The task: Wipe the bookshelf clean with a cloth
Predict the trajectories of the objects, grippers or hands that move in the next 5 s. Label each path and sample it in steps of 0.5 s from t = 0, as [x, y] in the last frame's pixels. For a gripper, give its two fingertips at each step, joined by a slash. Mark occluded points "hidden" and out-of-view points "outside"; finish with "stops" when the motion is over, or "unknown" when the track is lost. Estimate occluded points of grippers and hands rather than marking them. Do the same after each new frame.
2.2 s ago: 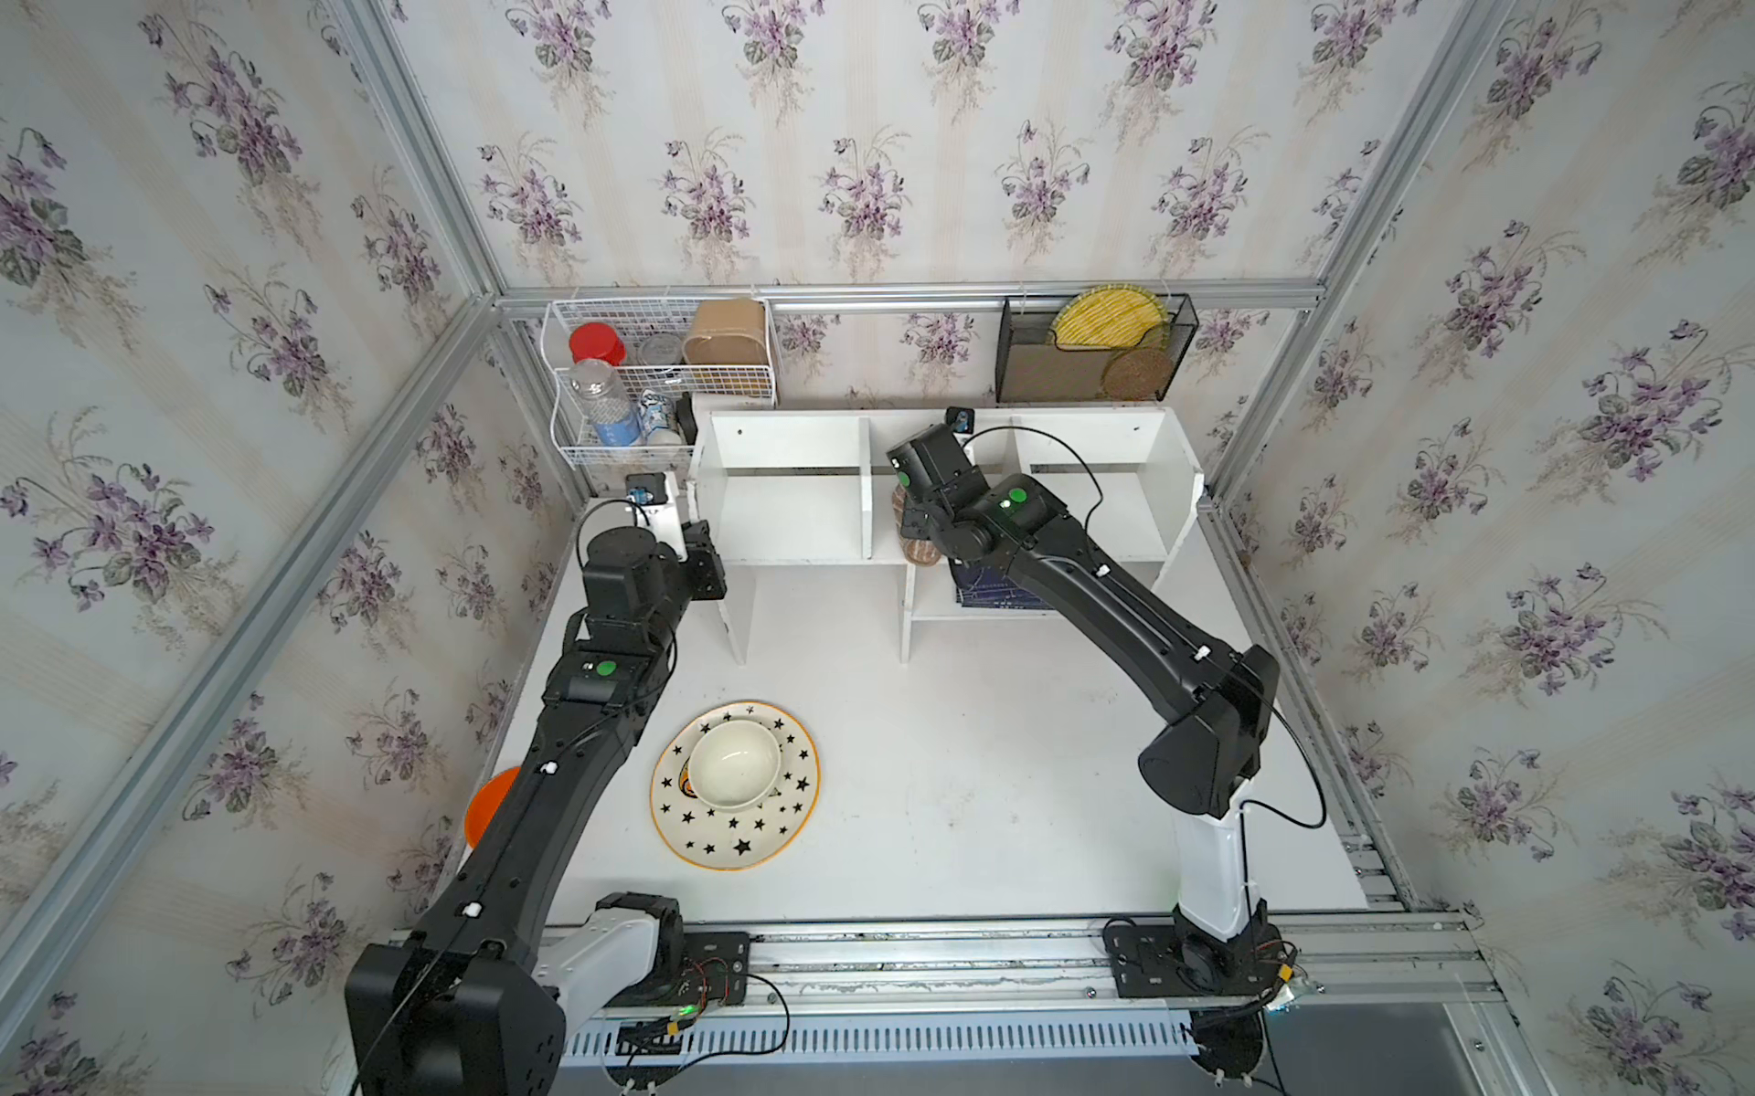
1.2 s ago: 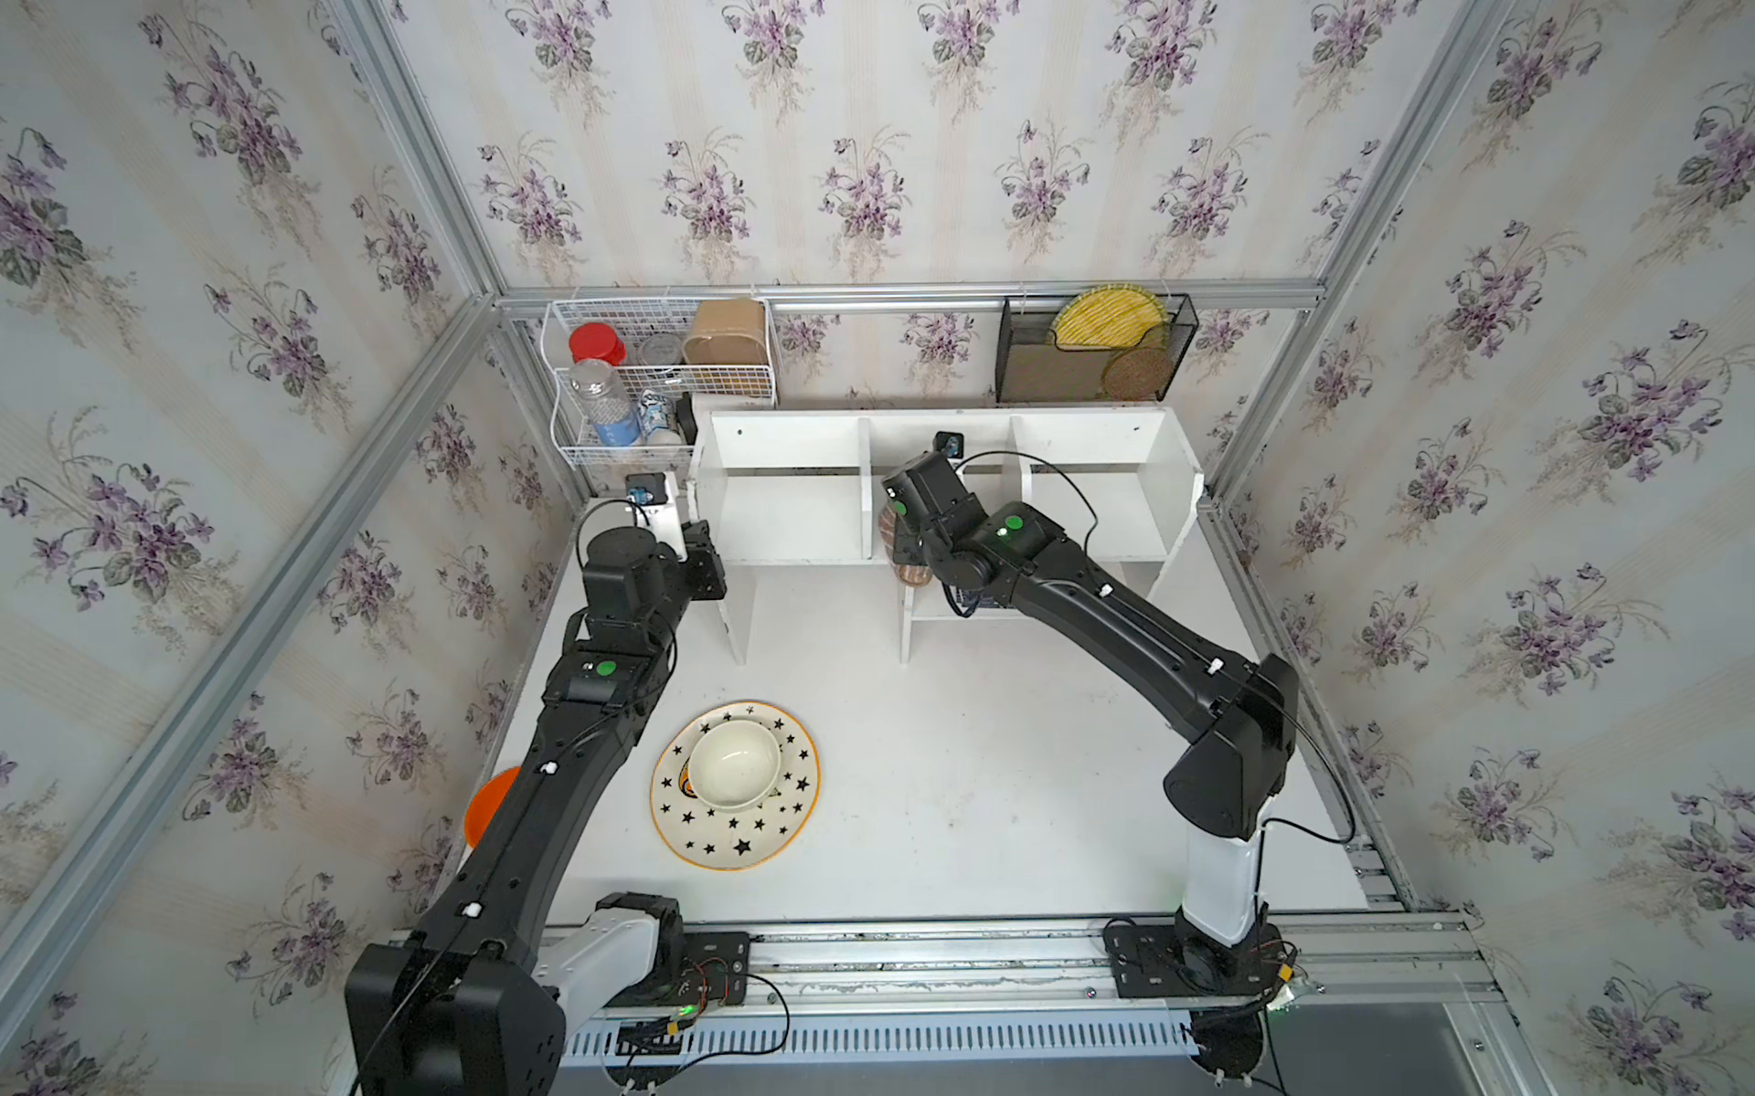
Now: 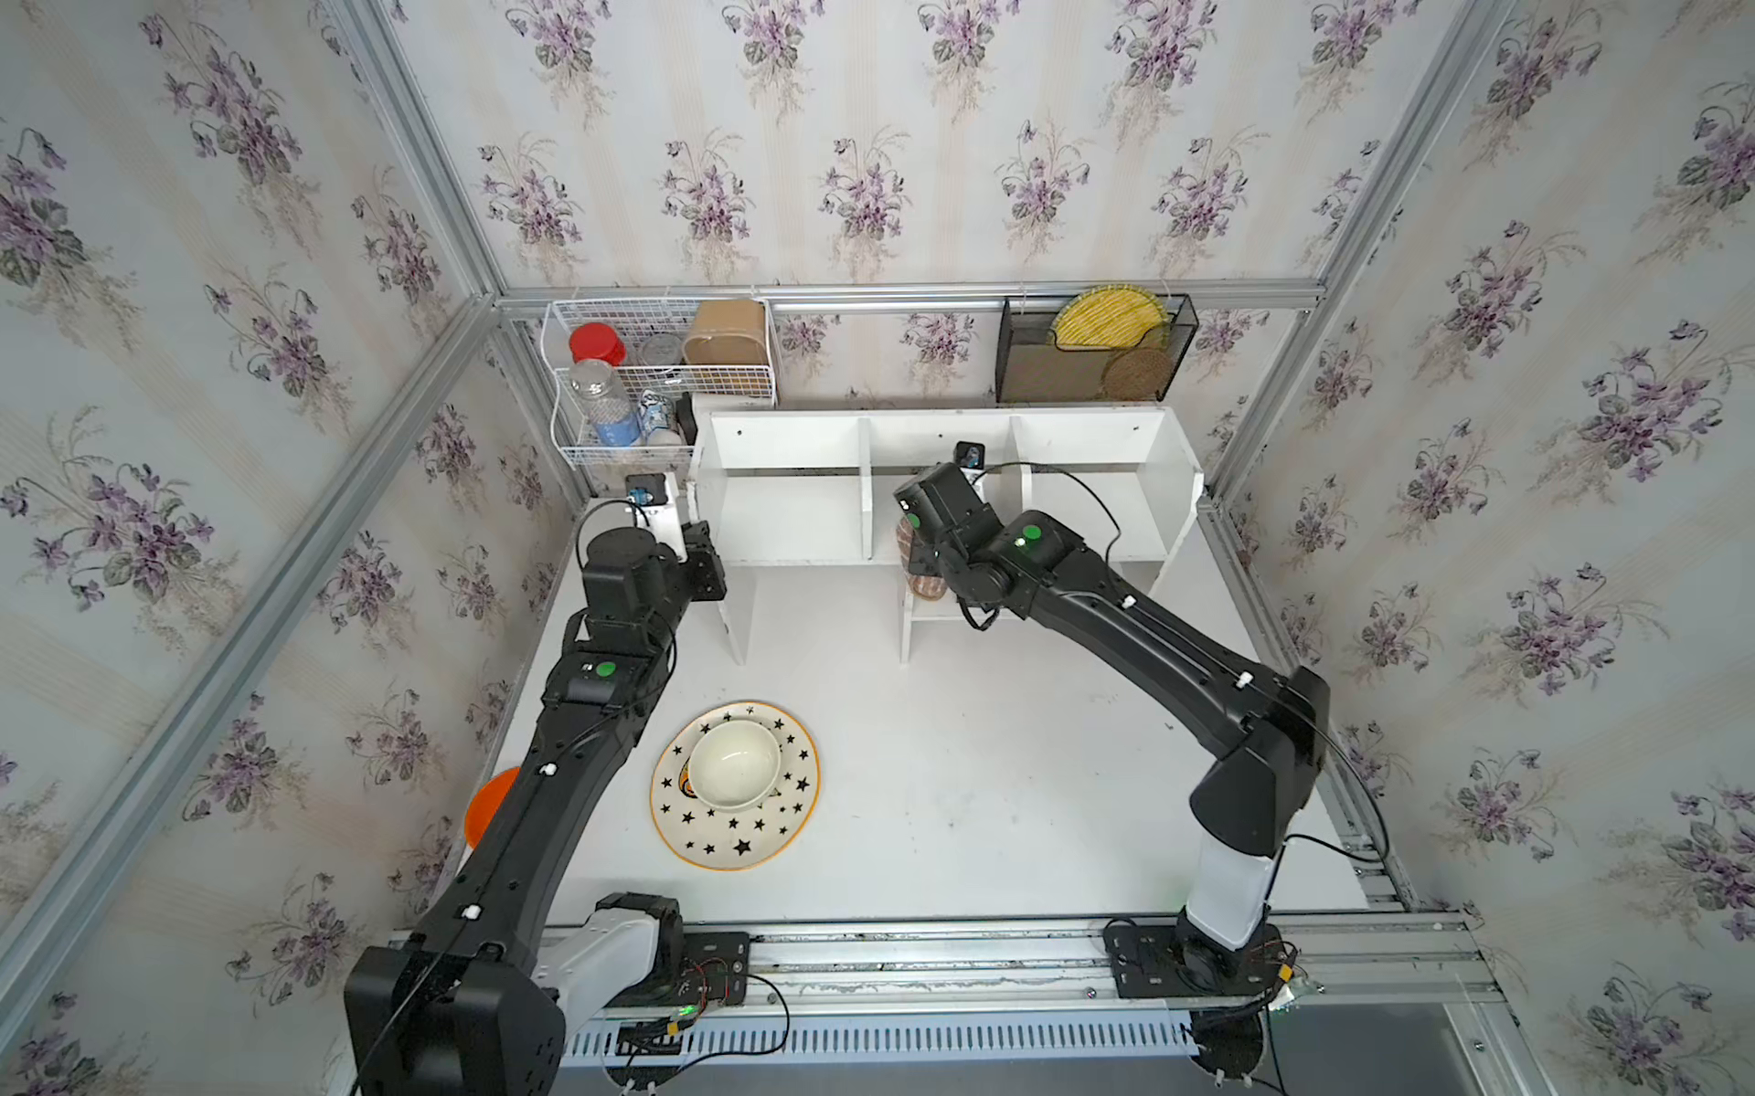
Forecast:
pink striped cloth: [924, 556] [927, 566] [931, 558] [934, 557] [923, 563] [881, 573] [855, 571] [826, 572] [811, 577] [794, 550] [790, 527]
robot's left gripper: [696, 526]/[706, 526] [696, 527]/[706, 527] [696, 527]/[706, 527] [696, 527]/[706, 527] [626, 511]/[685, 497] [654, 547]/[712, 558] [760, 547]/[782, 582] [792, 550]/[804, 591] [809, 553]/[813, 561] [780, 543]/[783, 546] [773, 511]/[778, 510]
robot's right gripper: [941, 533]/[945, 533] [960, 539]/[963, 539] [926, 527]/[930, 527] [955, 566]/[958, 566] [967, 573]/[971, 572] [882, 559]/[884, 557] [859, 558]/[858, 556] [822, 561]/[822, 560] [818, 573]/[818, 571] [937, 551]/[937, 539] [1139, 446]/[1201, 469]

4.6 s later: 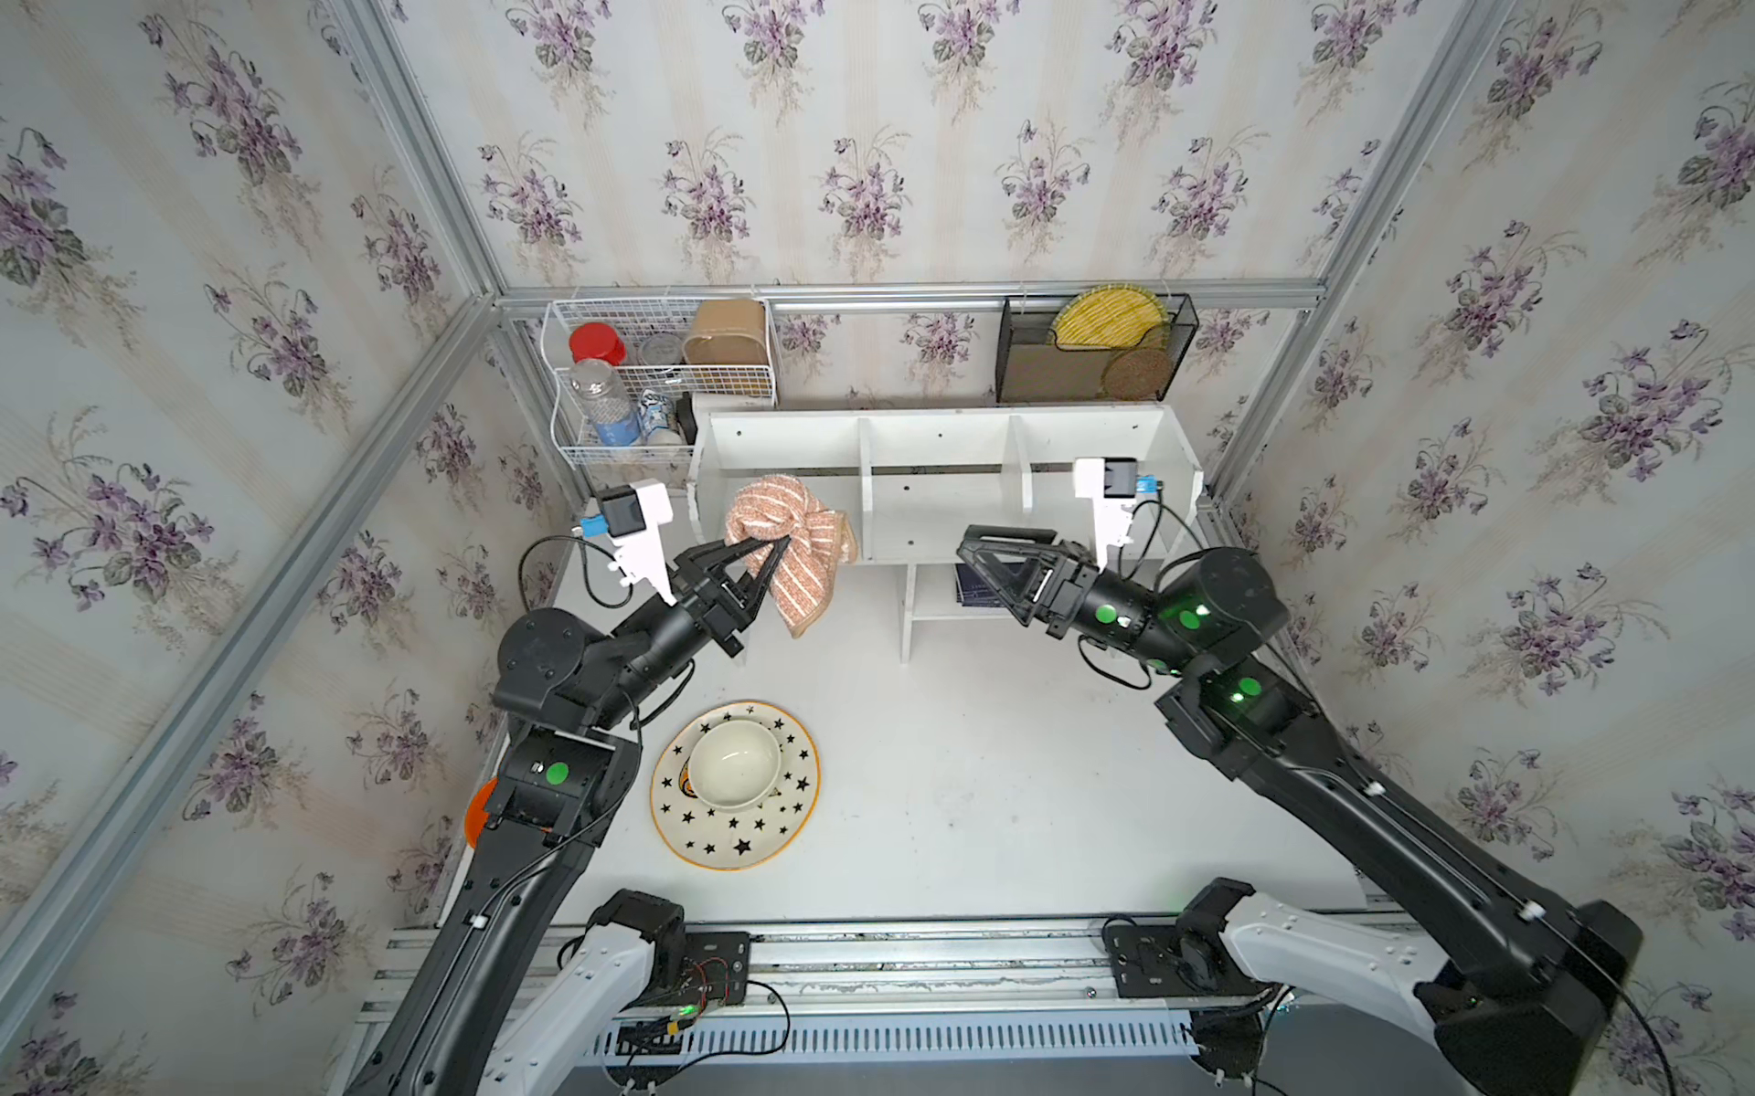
robot's right gripper: [965, 543]/[970, 527] [1163, 451]/[1222, 475] [1164, 492]/[1187, 501] [1171, 500]/[1180, 502] [1164, 509]/[1175, 510] [1158, 505]/[1168, 505] [1150, 500]/[1171, 501] [1146, 507]/[1191, 516] [1157, 515]/[1174, 519] stops

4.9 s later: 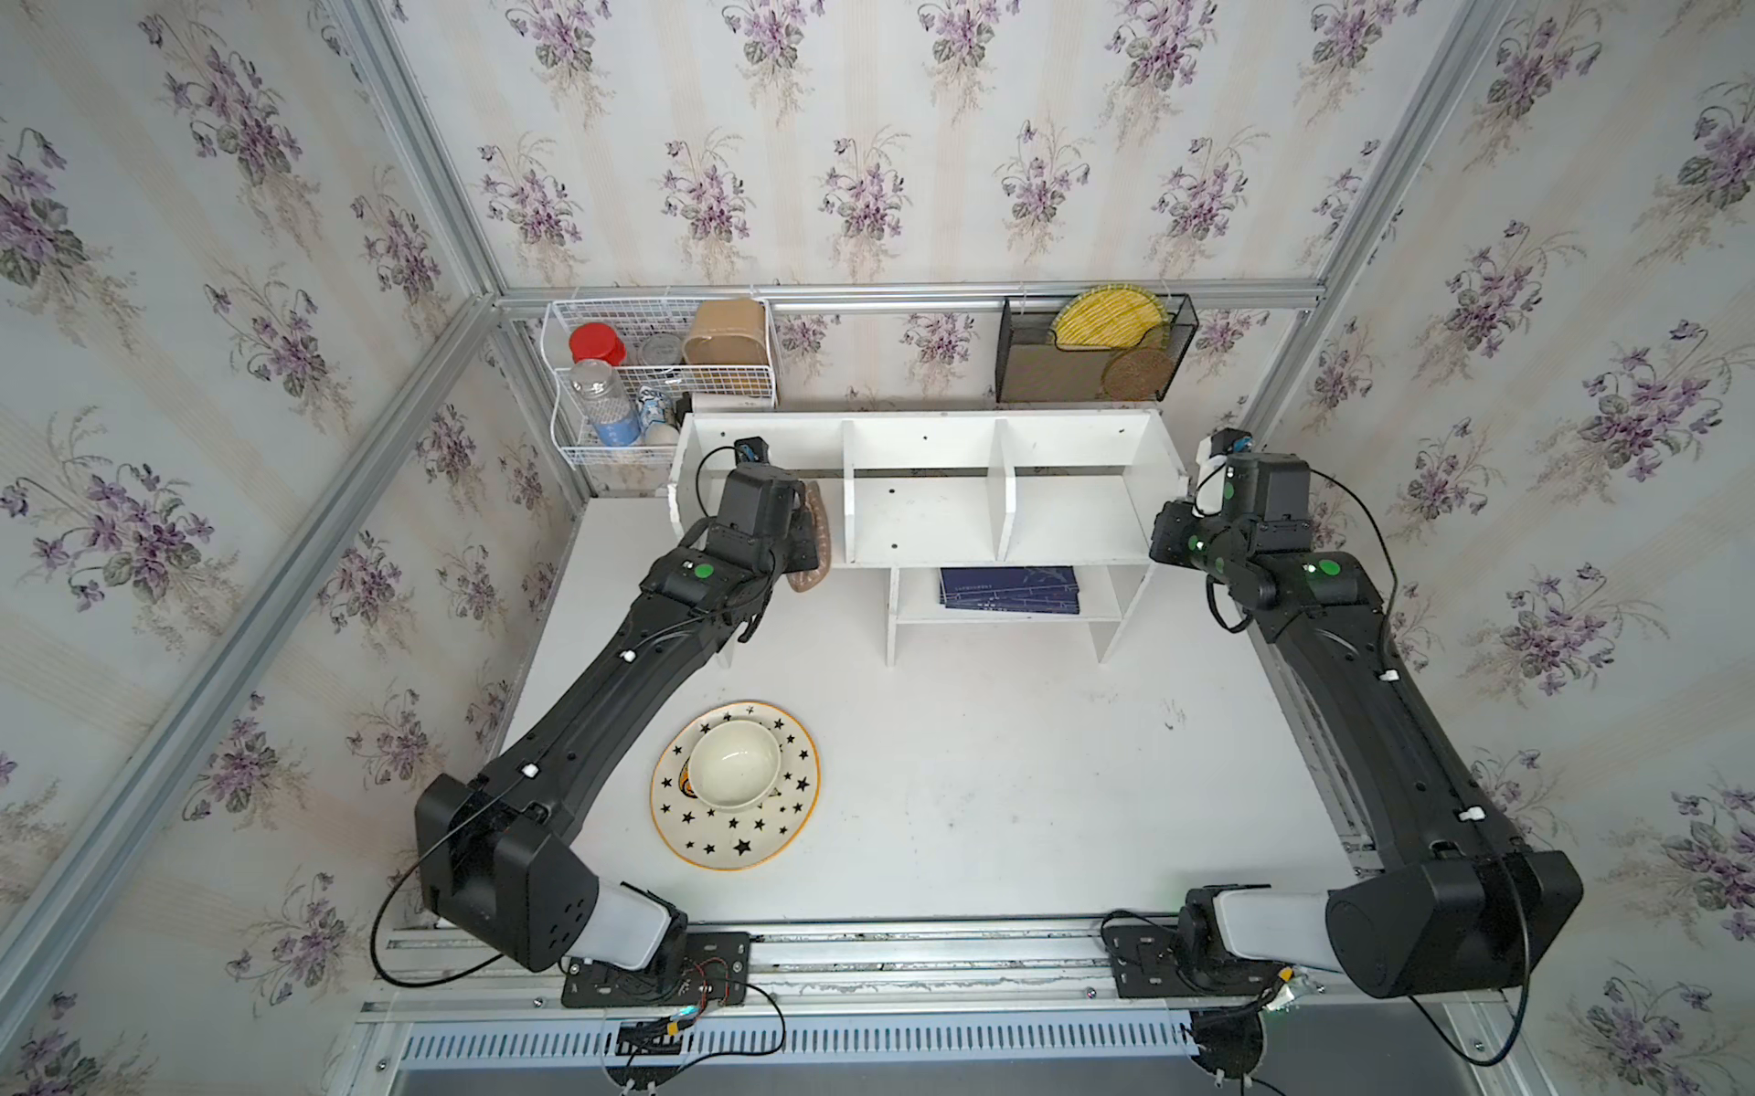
pink striped cloth: [801, 532] [807, 493] [813, 454] [752, 439] [730, 442] [769, 455] [754, 467] [754, 497] [801, 521] [789, 521] [788, 511]
robot's left gripper: [783, 524]/[787, 523] [764, 520]/[768, 519] [789, 438]/[793, 437] [759, 415]/[763, 414] [677, 436]/[682, 435] [779, 430]/[782, 429] [692, 458]/[696, 457] [757, 502]/[761, 502] [803, 518]/[807, 518] [740, 519]/[744, 518] [797, 515]/[801, 515]

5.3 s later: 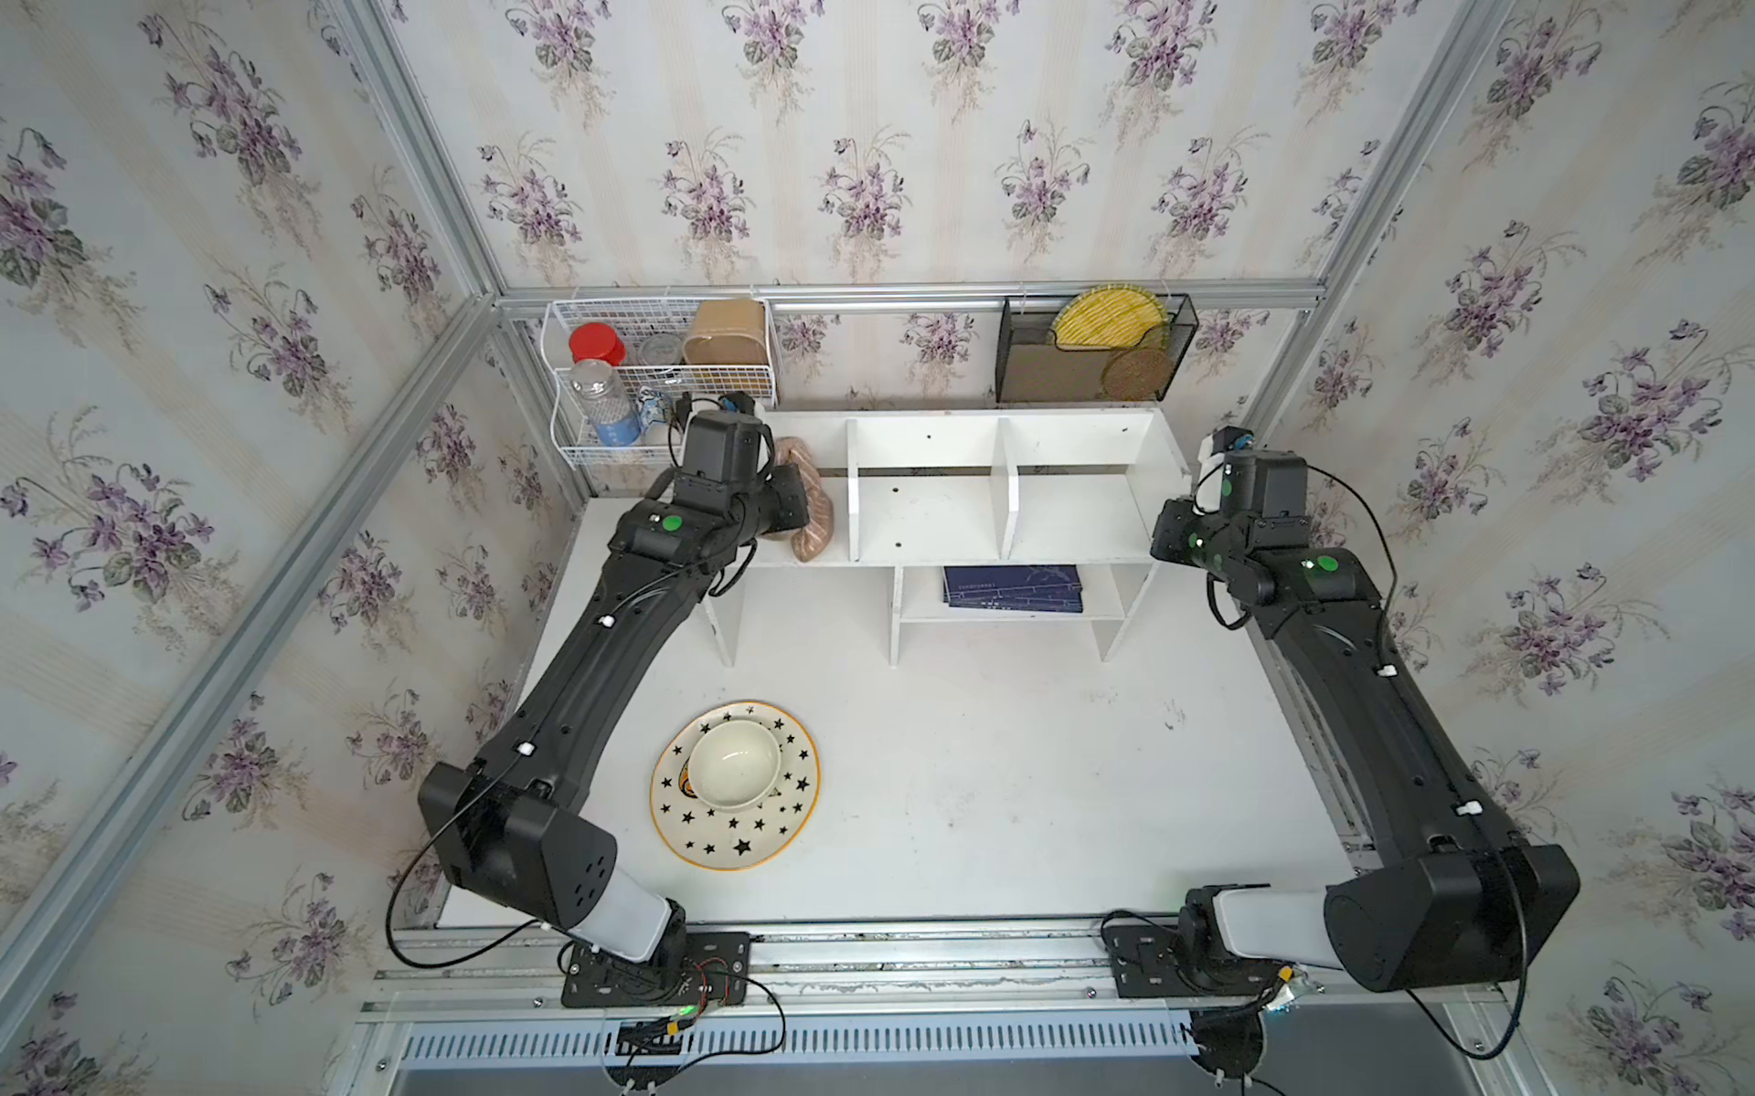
pink striped cloth: [798, 496] [858, 427] [829, 446] [800, 510] [796, 513] [793, 515] [765, 493] [850, 680] [830, 691] [810, 703] hidden
robot's left gripper: [789, 488]/[793, 487] [846, 415]/[849, 414] [797, 419]/[801, 418] [791, 525]/[795, 524] [750, 519]/[754, 518] [783, 526]/[787, 525] [753, 501]/[758, 500] [828, 680]/[832, 681] [896, 722]/[931, 732] [801, 644]/[864, 657] [884, 688]/[919, 699]
robot's right gripper: [1164, 515]/[1177, 517] [1165, 515]/[1177, 518] [1167, 520]/[1179, 522] [1165, 509]/[1177, 511] [1165, 512]/[1178, 513] [1155, 511]/[1204, 523] [1195, 482]/[1248, 498] [1140, 586]/[1187, 594] [1085, 677]/[1126, 688] [1101, 656]/[1151, 675] [1016, 665]/[1055, 663]

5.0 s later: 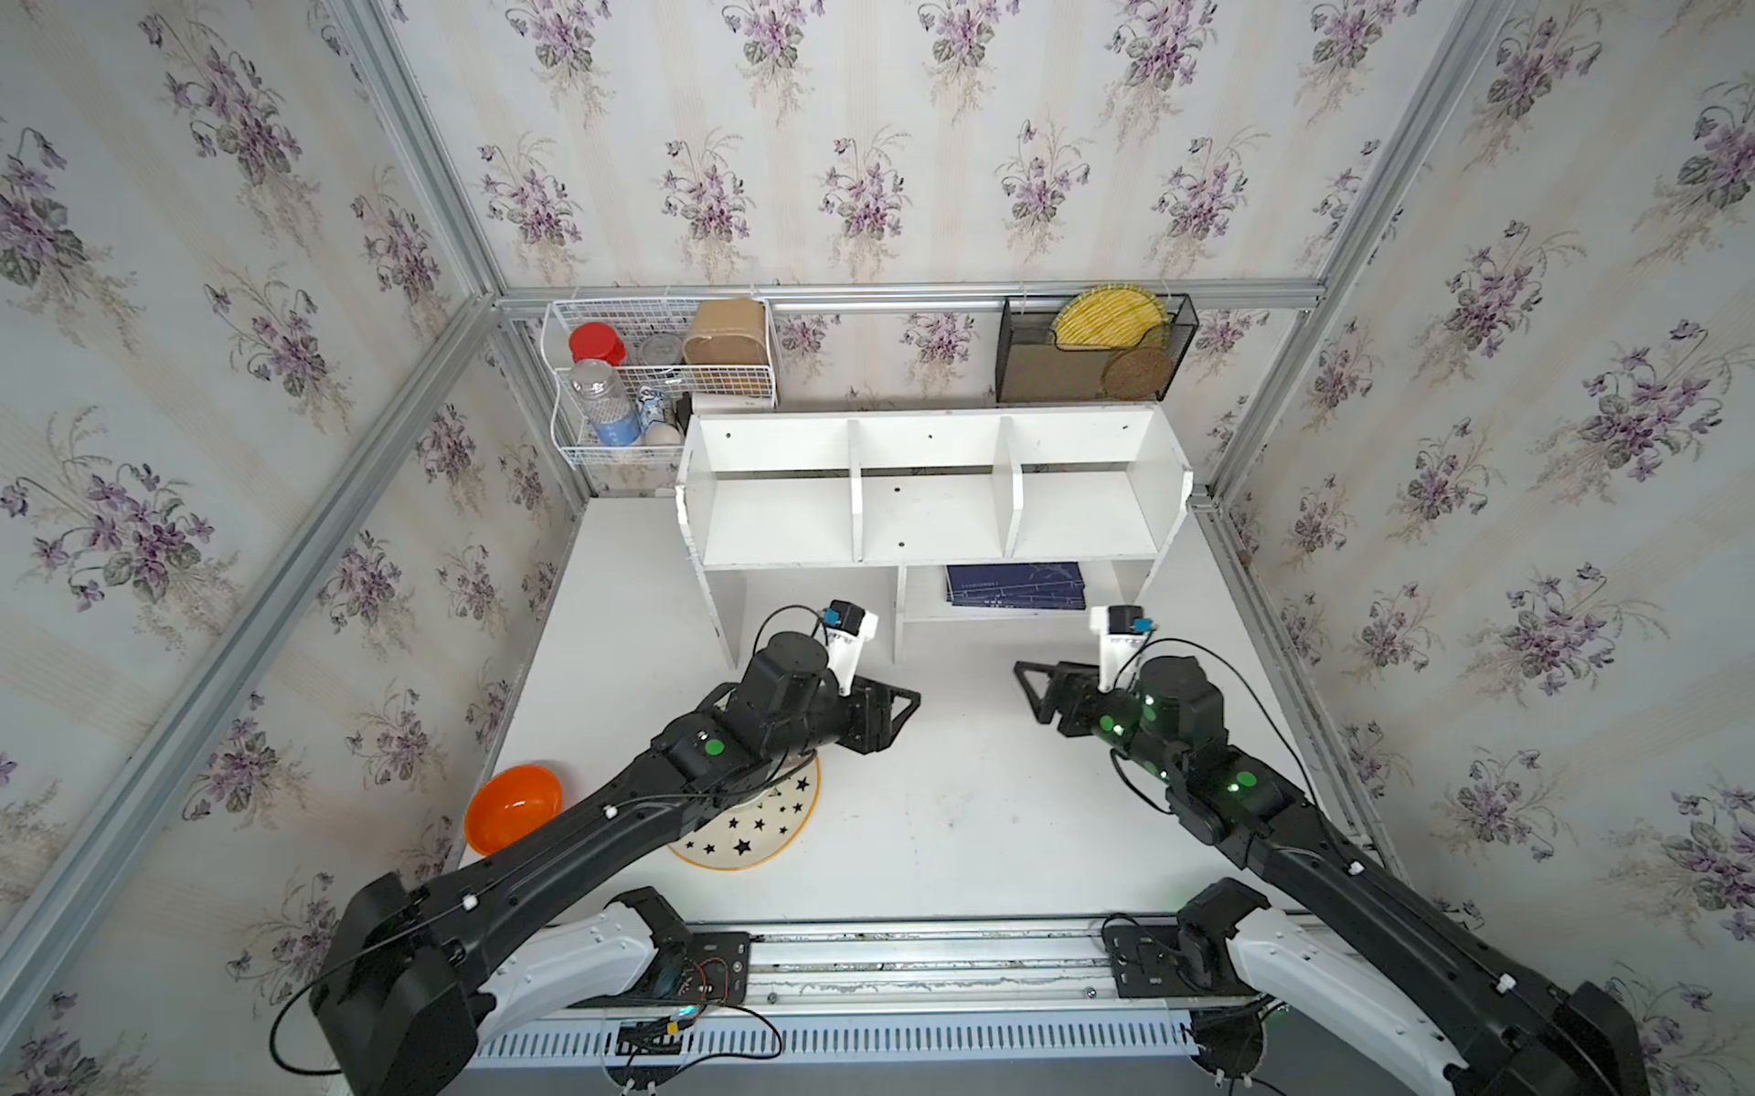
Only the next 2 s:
robot's left gripper: [884, 688]/[919, 699] [657, 612]/[735, 605] [596, 685]/[661, 664] [641, 647]/[709, 638] [643, 640]/[711, 632]
robot's right gripper: [1016, 665]/[1055, 663] [1107, 647]/[1179, 667] [1174, 667]/[1242, 700] [1139, 622]/[1207, 636] [1113, 621]/[1179, 624]

